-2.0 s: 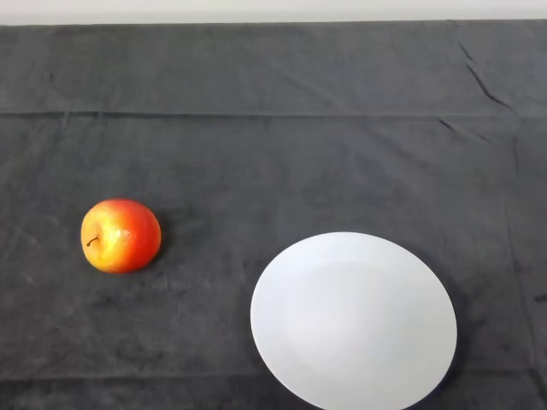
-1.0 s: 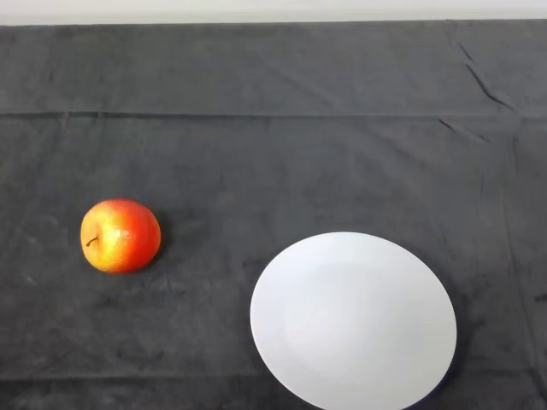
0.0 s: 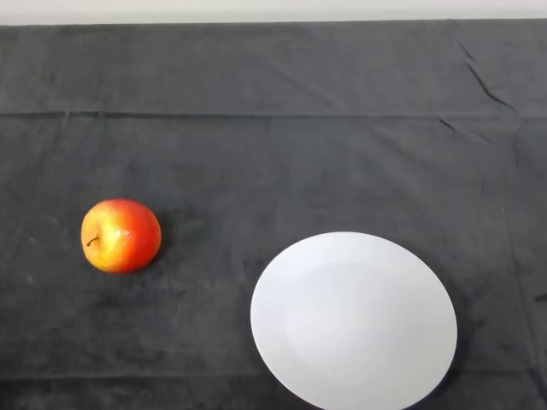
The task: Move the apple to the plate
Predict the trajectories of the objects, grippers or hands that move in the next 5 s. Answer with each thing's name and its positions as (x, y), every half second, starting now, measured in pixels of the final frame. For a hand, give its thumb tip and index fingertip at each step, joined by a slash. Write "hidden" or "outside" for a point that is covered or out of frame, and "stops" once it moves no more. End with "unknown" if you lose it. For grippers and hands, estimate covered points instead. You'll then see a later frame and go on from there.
red and yellow apple: (121, 236) (121, 236) (121, 236) (121, 236) (121, 236) (121, 236) (121, 236) (121, 236) (130, 237) (132, 231) (171, 190)
black robot hand: outside outside (20, 252)/(0, 137) (72, 243)/(0, 107) (127, 240)/(0, 94) (158, 251)/(7, 99) (174, 271)/(43, 127) (177, 281)/(54, 143) (162, 261)/(132, 189) (166, 252)/(136, 182) (203, 222)/(178, 141)

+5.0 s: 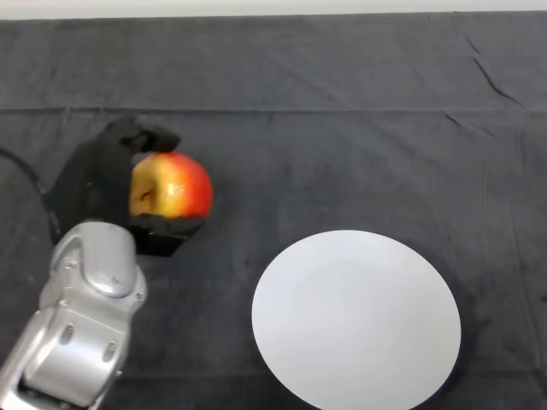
red and yellow apple: (171, 190) (224, 210) (273, 211) (308, 245) (346, 257) (367, 286) (373, 294) (411, 291) (385, 310) stops
black robot hand: (203, 222)/(178, 141) (253, 247)/(243, 161) (296, 255)/(300, 165) (328, 290)/(343, 202) (362, 305)/(385, 219) (378, 331)/(409, 249) (381, 341)/(415, 252) (373, 355)/(403, 170) (358, 263)/(346, 68) (309, 202)/(233, 0) (224, 184)/(87, 0)

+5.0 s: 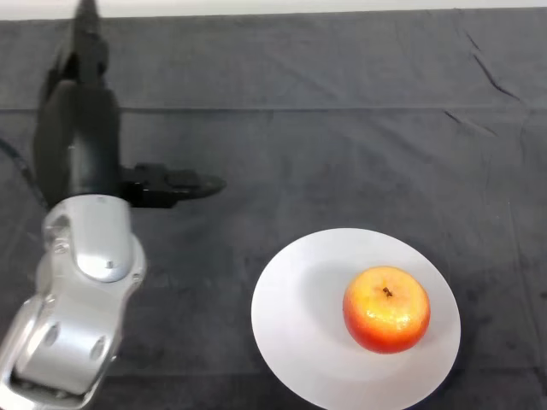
black robot hand: (224, 184)/(87, 0) (118, 180)/(0, 9) (32, 167)/(0, 17) outside outside outside outside outside outside outside outside

